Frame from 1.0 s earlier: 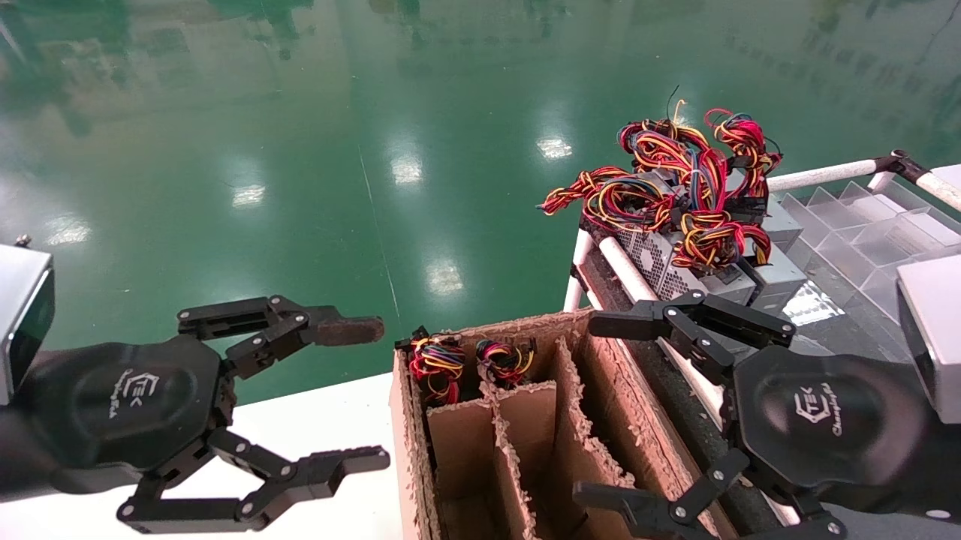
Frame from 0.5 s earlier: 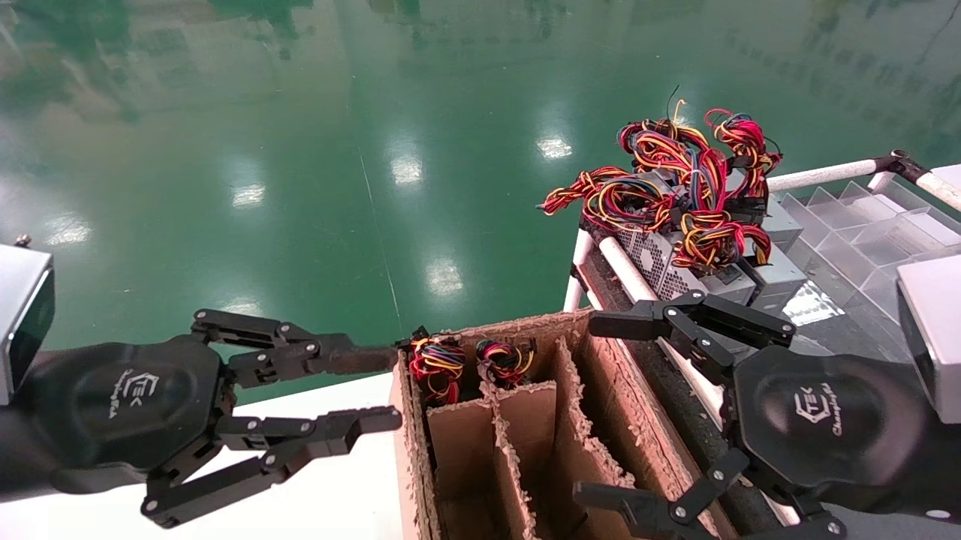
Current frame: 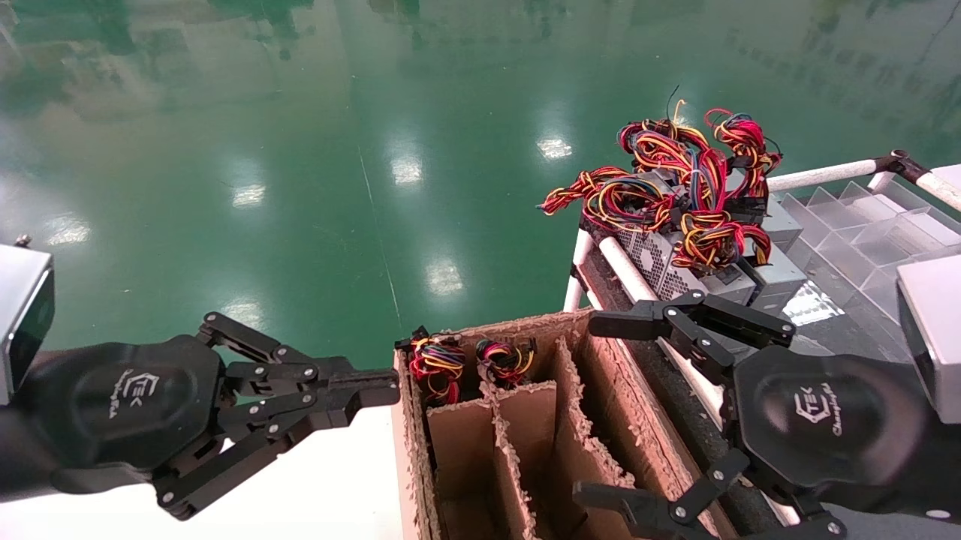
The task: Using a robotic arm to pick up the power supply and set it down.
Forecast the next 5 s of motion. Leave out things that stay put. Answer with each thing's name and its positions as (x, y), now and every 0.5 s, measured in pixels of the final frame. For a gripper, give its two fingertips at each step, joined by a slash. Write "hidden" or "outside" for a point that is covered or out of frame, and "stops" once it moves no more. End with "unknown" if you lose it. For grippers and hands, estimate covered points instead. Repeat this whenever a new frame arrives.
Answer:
grey power supply with bundled wires: (508, 384) (508, 384) (508, 384) (508, 384) (508, 384) (508, 384) (508, 384) (508, 381) (530, 284) (553, 187) (644, 73)
robot's left gripper: (401, 399)/(400, 378) (401, 394)/(401, 384) (400, 412)/(398, 367) (390, 450)/(385, 337) (376, 478)/(371, 320) stops
robot's right gripper: (609, 496)/(611, 363) (608, 496)/(611, 363) (581, 435)/(596, 342) (540, 388)/(561, 326) (510, 386)/(527, 326) (502, 387)/(514, 339) (497, 371)/(503, 351) (496, 358)/(498, 350) (510, 284)/(512, 277) (573, 104)/(576, 96) outside

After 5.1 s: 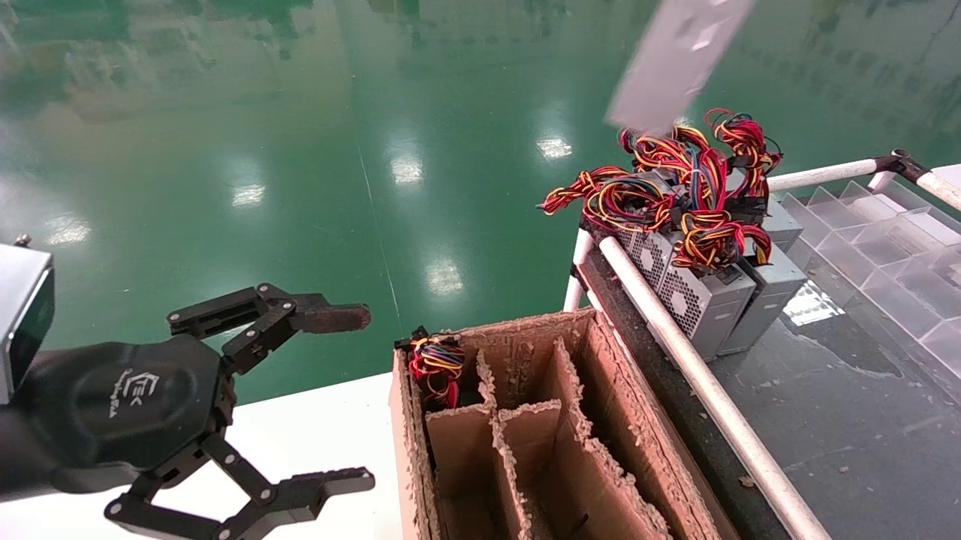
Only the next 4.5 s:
grey power supply with bundled wires: (683, 45) (889, 79) (886, 252) (840, 287) (824, 283) (815, 269) (800, 256) (795, 262) stops
robot's right gripper: outside outside outside (917, 164)/(923, 160) (870, 171)/(876, 167) (844, 165)/(849, 160) (814, 166)/(820, 161) (804, 174)/(810, 168) (810, 161)/(827, 147) (816, 141)/(850, 114)

